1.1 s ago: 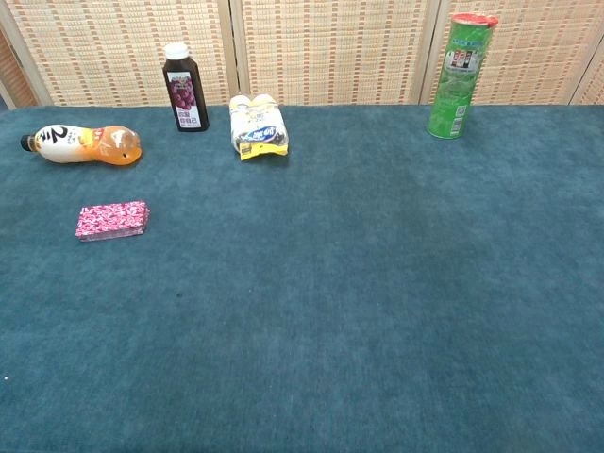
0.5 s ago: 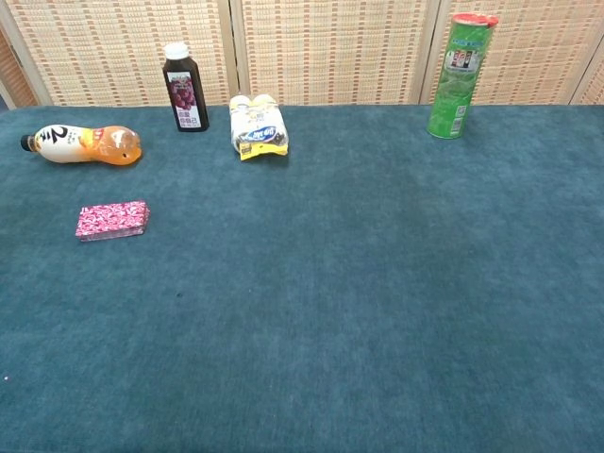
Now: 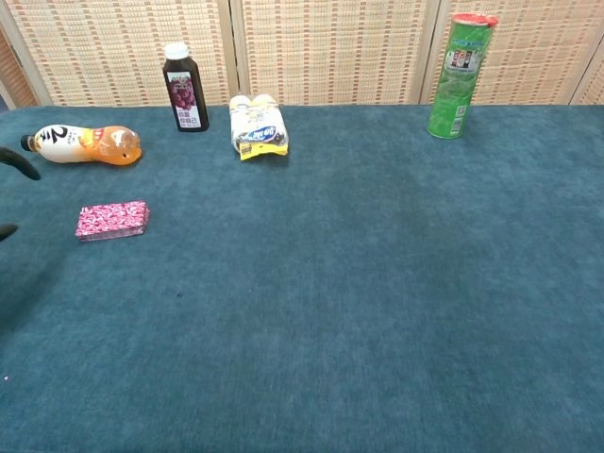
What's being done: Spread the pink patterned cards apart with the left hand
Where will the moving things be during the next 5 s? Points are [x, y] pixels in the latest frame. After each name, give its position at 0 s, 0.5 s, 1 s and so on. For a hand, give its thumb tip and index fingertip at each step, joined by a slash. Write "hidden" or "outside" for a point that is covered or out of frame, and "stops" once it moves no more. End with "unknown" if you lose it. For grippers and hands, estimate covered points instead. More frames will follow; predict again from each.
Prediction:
pink patterned card stack: [112, 217] [112, 217] [112, 217] [112, 217] [112, 217] [112, 217] [109, 212] [89, 203] [35, 207] [1, 232] [3, 249]
left robot hand: [16, 227]/[39, 178] [109, 242]/[123, 192] [110, 246]/[118, 199] [111, 241]/[119, 199] [112, 237]/[120, 201] [113, 234]/[122, 202] [110, 229]/[118, 198] [89, 222]/[98, 190] [39, 221]/[50, 189] outside [0, 247]/[14, 182]

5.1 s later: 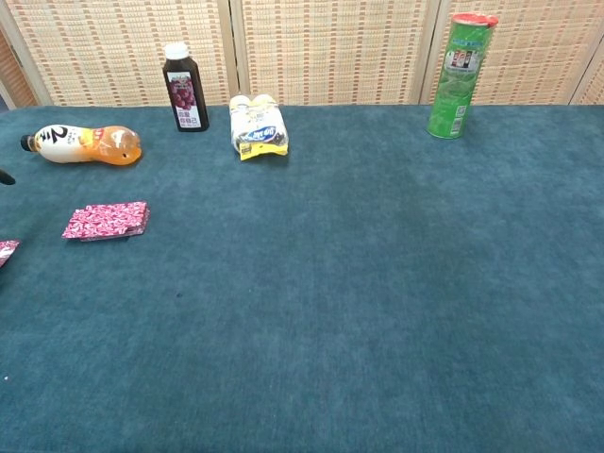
pink patterned card stack: [107, 220] [107, 220] [108, 220] [110, 219] [111, 218] [111, 218] [110, 220] [109, 223] [106, 220] [64, 231] [10, 253]
left robot hand: [0, 247]/[14, 182] [69, 240]/[90, 188] [93, 242]/[114, 201] [101, 238]/[121, 202] [106, 236]/[128, 193] [107, 239]/[132, 189] [106, 241]/[128, 200] [107, 242]/[127, 209] [105, 239]/[125, 205] [59, 251]/[79, 215] [0, 273]/[19, 234]

